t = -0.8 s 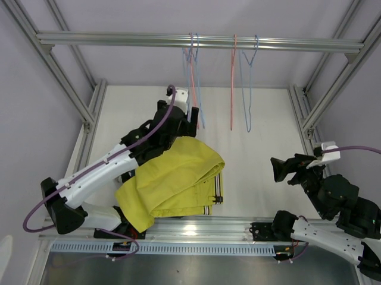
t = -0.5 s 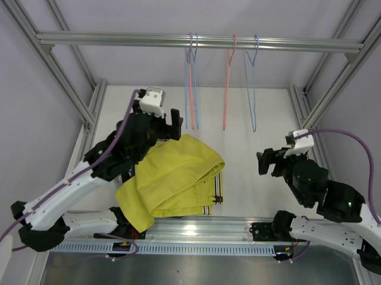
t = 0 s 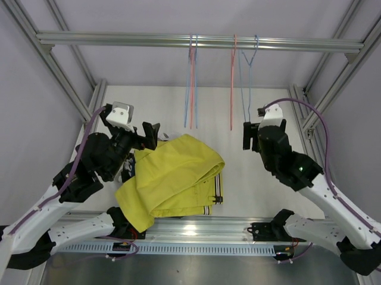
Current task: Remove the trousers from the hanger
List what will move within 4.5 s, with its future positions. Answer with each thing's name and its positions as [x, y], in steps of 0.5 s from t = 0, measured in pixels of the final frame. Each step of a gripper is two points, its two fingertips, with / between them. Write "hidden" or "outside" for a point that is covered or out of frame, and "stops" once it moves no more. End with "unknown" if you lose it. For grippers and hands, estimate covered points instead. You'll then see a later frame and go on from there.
blue wire hanger: [248, 83] [246, 83] [244, 82] [221, 81] [200, 80] [188, 79] [193, 78] [192, 80] [202, 80] [198, 81]
pink wire hanger: [232, 82] [231, 82] [230, 82] [214, 82] [197, 81] [186, 80] [192, 78] [191, 80] [198, 81] [196, 81]
blue wire hanger: [196, 81] [194, 81] [191, 81] [192, 81] [189, 80] [183, 80] [190, 78] [187, 80] [193, 80] [190, 81]
pink wire hanger: [192, 81] [189, 81] [187, 81] [187, 81] [185, 80] [180, 80] [187, 78] [182, 80] [190, 80] [187, 81]
blue wire hanger: [188, 80] [186, 80] [183, 80] [183, 80] [181, 80] [177, 80] [182, 79] [178, 79] [187, 80] [184, 80]
robot's left gripper: [132, 116]/[158, 123] [130, 123]/[155, 130] [125, 125]/[150, 132] [122, 126]/[148, 132] [119, 127]/[145, 133] [117, 127]/[142, 133] [117, 127]/[143, 133] [118, 128]/[144, 135] [120, 131]/[145, 138] [119, 140]/[144, 145]
robot's right gripper: [247, 133]/[268, 131] [248, 121]/[255, 121] [248, 115]/[248, 115] [227, 115]/[227, 115] [207, 115]/[207, 115] [195, 115]/[195, 115] [190, 122]/[198, 120] [200, 143]/[221, 136] [213, 152]/[238, 142] [238, 156]/[264, 150]

